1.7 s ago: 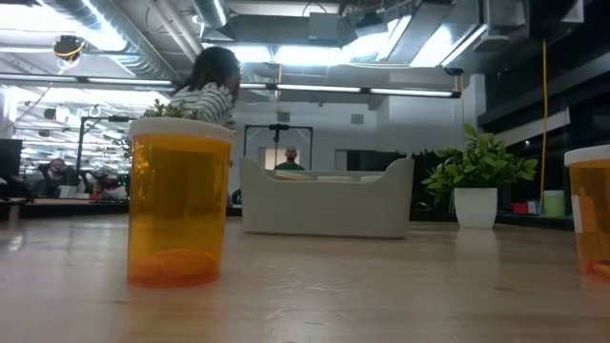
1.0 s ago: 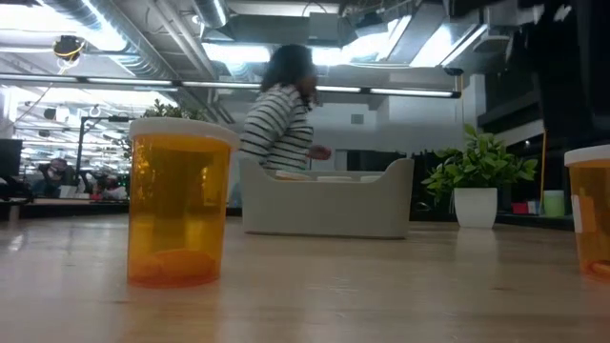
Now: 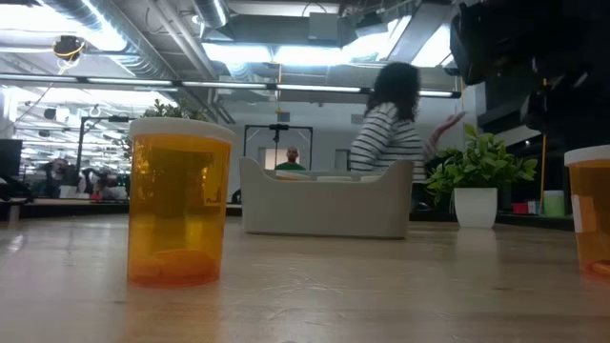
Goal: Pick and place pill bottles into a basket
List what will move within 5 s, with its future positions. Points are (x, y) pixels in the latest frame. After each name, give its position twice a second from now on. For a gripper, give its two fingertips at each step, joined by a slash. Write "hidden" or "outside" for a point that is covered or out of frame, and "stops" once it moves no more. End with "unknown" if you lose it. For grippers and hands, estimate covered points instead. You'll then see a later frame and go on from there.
amber pill bottle with white cap: (602, 212) (594, 212) (556, 191) (472, 139) (388, 87) (358, 98) (357, 149) (367, 175) (367, 186) (365, 194) (365, 198)
robot's right gripper: outside/(591, 222) outside/(575, 220) outside/(580, 220) (503, 94)/(480, 128) (370, 55)/(365, 79) (353, 96)/(348, 107) (355, 143)/(349, 150) (376, 181)/(369, 185) (361, 183)/(356, 188) (364, 180)/(360, 189) (358, 128)/(353, 144)

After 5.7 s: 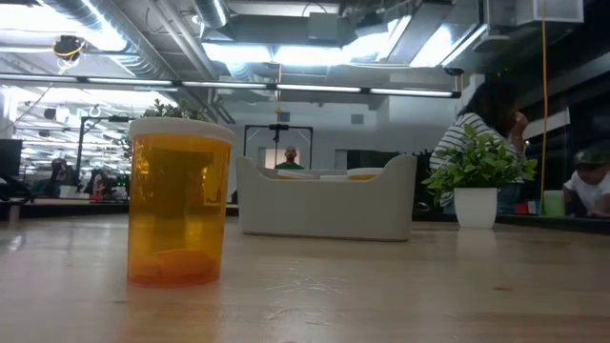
amber pill bottle with white cap: (178, 202) (178, 202) (178, 202) (178, 202) (174, 201) (169, 200) (164, 199) (215, 171) (295, 110) (301, 98) (294, 129)
robot's left gripper: outside outside (196, 61)/outside (198, 121)/(144, 54) (197, 184)/(146, 172) (196, 199)/(153, 187) (178, 200)/(145, 190) (203, 197)/(178, 185) (303, 104)/(302, 92) (297, 97)/(295, 93) (289, 146)/(284, 148)
robot's right gripper: outside outside/(488, 18) (492, 4)/(479, 19) outside/(482, 14) outside/(482, 13) outside/(483, 13) outside/(483, 13) outside/(484, 13) stops

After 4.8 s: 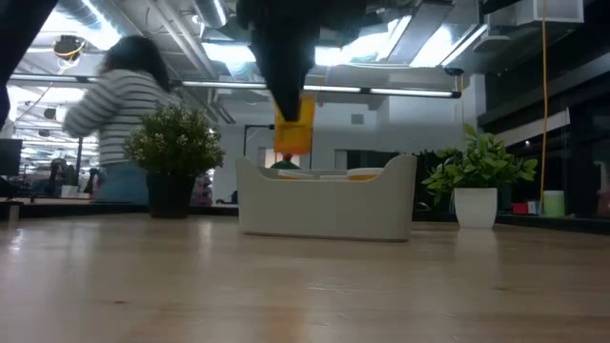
amber pill bottle with white cap: (295, 120) (293, 143) (292, 166) (293, 182) (295, 194) stops
robot's left gripper: (293, 121)/(289, 121) (286, 169)/(281, 172) (288, 175)/(286, 178) (291, 166)/(291, 167) (287, 127)/(292, 121) outside outside outside outside outside outside
robot's right gripper: outside/(485, 13) outside/(485, 13) (506, 1)/(487, 16) (507, 2)/(487, 17) (509, 3)/(488, 17) outside outside outside outside outside outside

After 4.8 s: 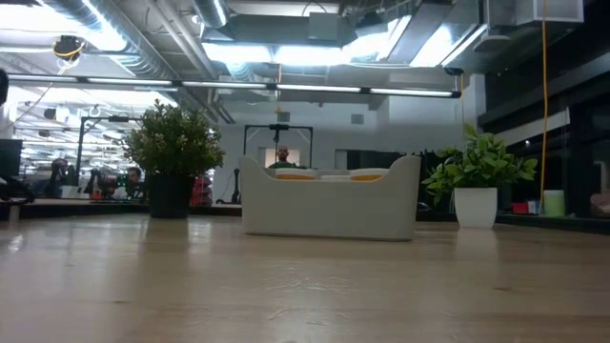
robot's left gripper: outside outside (152, 48)/(128, 16) (172, 100)/(163, 82) (173, 107)/(168, 90) (173, 103)/(166, 95) (167, 91)/(152, 76) (169, 94)/(155, 79) (165, 83)/(148, 67) stops

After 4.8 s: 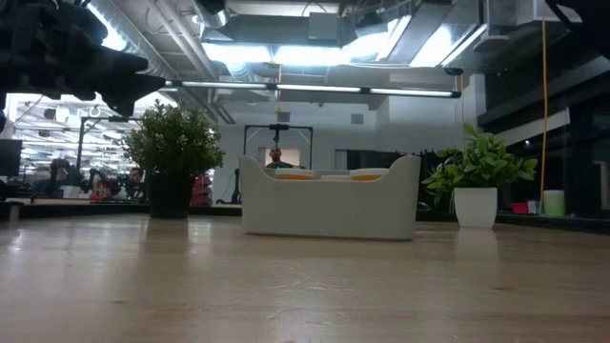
robot's left gripper: (164, 82)/(147, 66) (164, 83)/(148, 67) (165, 83)/(148, 67) (165, 84)/(148, 67) (165, 75)/(149, 56) (167, 45)/(159, 19) (165, 38)/(155, 9) outside outside outside outside
robot's right gripper: outside outside outside outside outside outside outside outside outside/(376, 4) outside/(376, 1) outside

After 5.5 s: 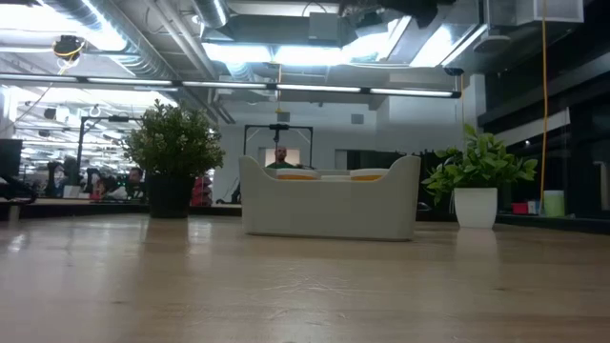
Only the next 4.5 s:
amber pill bottle with white cap: hidden hidden hidden hidden hidden hidden (34, 78) (174, 79) (272, 84) (297, 93)
robot's left gripper: outside outside outside outside outside outside (51, 90)/(11, 74) (194, 98)/(180, 91) (279, 87)/(275, 80) (305, 90)/(299, 83)
robot's right gripper: outside outside outside/(381, 0) outside/(382, 2) outside/(382, 2) outside/(382, 2) outside/(382, 4) outside/(382, 8) (395, 13)/(383, 29) (392, 19)/(382, 36)

